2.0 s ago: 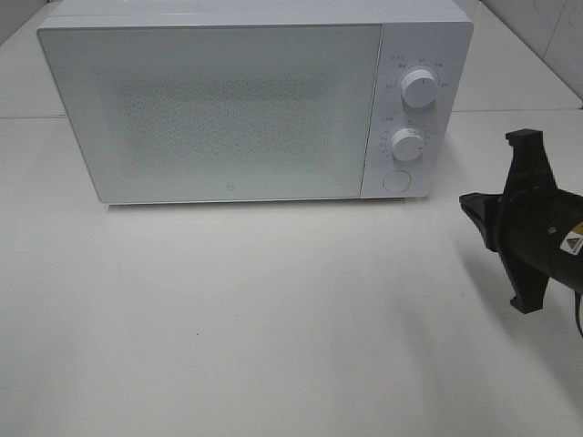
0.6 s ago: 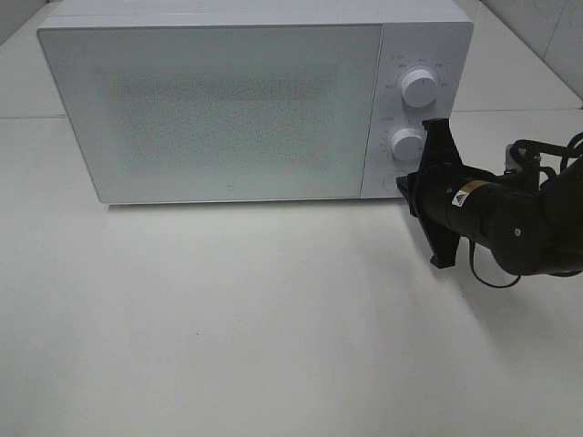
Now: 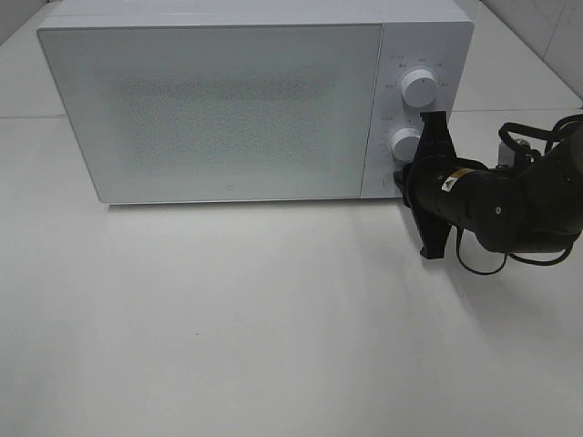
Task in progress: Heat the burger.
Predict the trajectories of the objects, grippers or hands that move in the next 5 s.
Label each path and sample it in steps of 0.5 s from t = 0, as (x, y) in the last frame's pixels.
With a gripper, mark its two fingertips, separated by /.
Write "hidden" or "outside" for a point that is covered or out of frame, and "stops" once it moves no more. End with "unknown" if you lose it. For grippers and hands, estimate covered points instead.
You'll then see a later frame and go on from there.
white microwave door: (224, 115) (224, 115) (219, 125) (208, 144) (182, 166) (157, 189) (141, 202) stops
right gripper: (394, 173)/(395, 179) (393, 174)/(394, 181) (390, 176)/(391, 182) (388, 179)/(389, 185) (393, 190)/(394, 197) (398, 202)/(399, 208) (409, 200)/(412, 206) (433, 190)/(432, 202) (462, 215)/(467, 234) (512, 222)/(524, 247) outside

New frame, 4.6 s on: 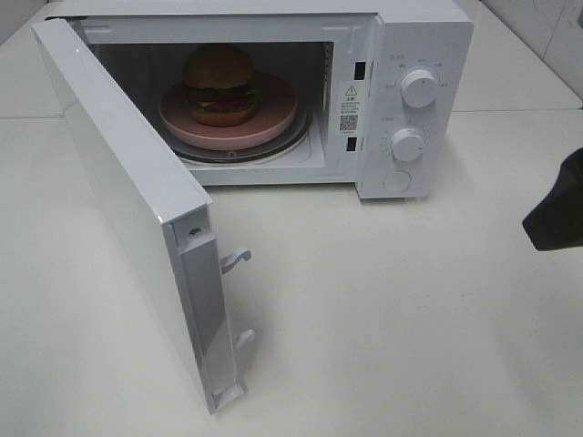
right gripper: (523, 222)/(537, 248) outside outside outside outside outside outside outside outside (575, 185)/(581, 208) (517, 170)/(539, 203)

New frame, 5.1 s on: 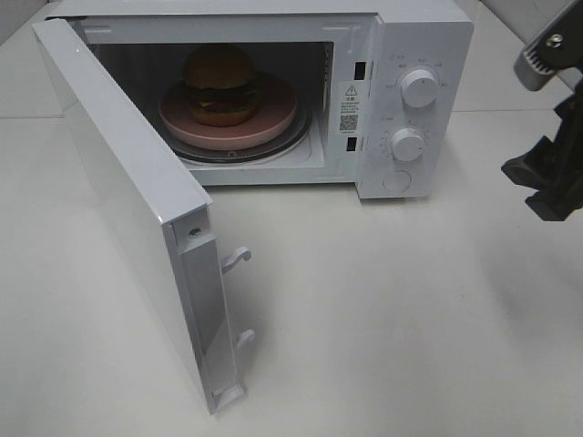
right gripper: (503, 167)/(528, 202) (395, 157)/(434, 202) (348, 136)/(354, 184) (310, 132)/(311, 188) (287, 130)/(291, 193) (278, 110)/(280, 172) (271, 111)/(275, 169) (254, 114)/(259, 168) (242, 115)/(246, 170) (233, 117)/(234, 172) (225, 129)/(224, 184)

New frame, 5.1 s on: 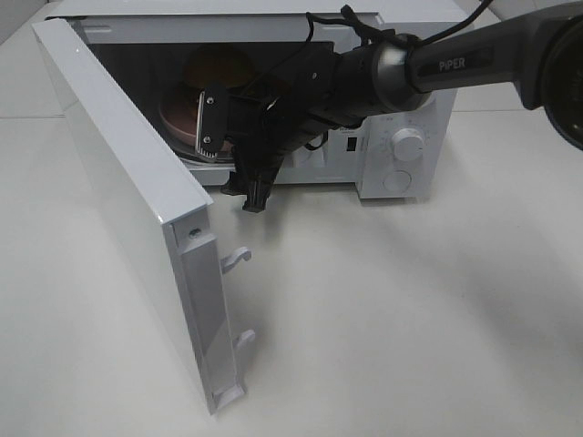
burger: (220, 86) (226, 88) (234, 91) (238, 98) (234, 109) (238, 120) (246, 126) (261, 128) (292, 127) (353, 131) (427, 150)
pink plate: (229, 111) (232, 116) (239, 121) (243, 129) (242, 141) (251, 151) (260, 158) (275, 163) (306, 168) (364, 180) (430, 202)
glass turntable: (232, 124) (233, 125) (235, 127) (237, 134) (236, 141) stops
right gripper: (224, 134)/(222, 189) (226, 143)/(225, 172) (227, 153)/(226, 165) (228, 165)/(226, 174) (236, 177)/(235, 187) (252, 193)/(252, 204) (266, 206)/(265, 218) (285, 215)/(284, 226) (313, 225)/(313, 239) (364, 247)/(364, 265) (426, 275)/(424, 296)

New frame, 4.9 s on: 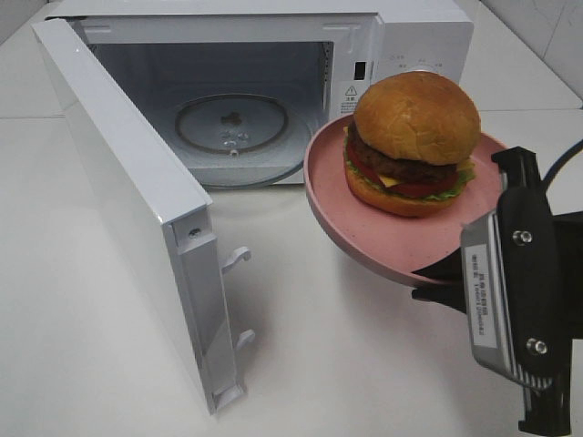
burger: (412, 145) (489, 173) (581, 193) hidden hidden hidden hidden hidden hidden hidden hidden
pink plate: (415, 197) (490, 221) (571, 232) (577, 251) (580, 255) hidden (580, 362) (580, 358) (580, 345) (579, 334) (578, 326)
right gripper: (414, 272)/(413, 293) (474, 284)/(467, 307) (537, 281)/(527, 294) (575, 285)/(567, 298) (581, 274)/(578, 288) (581, 285)/(579, 299) (579, 302)/(577, 316) (563, 290)/(557, 317) (533, 276)/(508, 298) (522, 258)/(489, 284) outside

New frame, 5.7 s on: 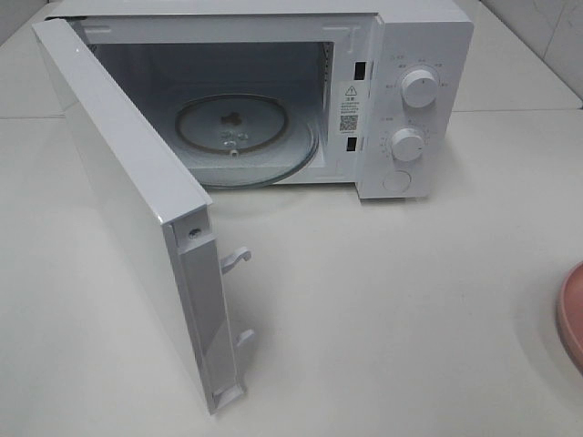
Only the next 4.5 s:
left gripper: outside outside outside outside outside outside outside outside (35, 162)/(37, 198) (87, 161)/(89, 200)

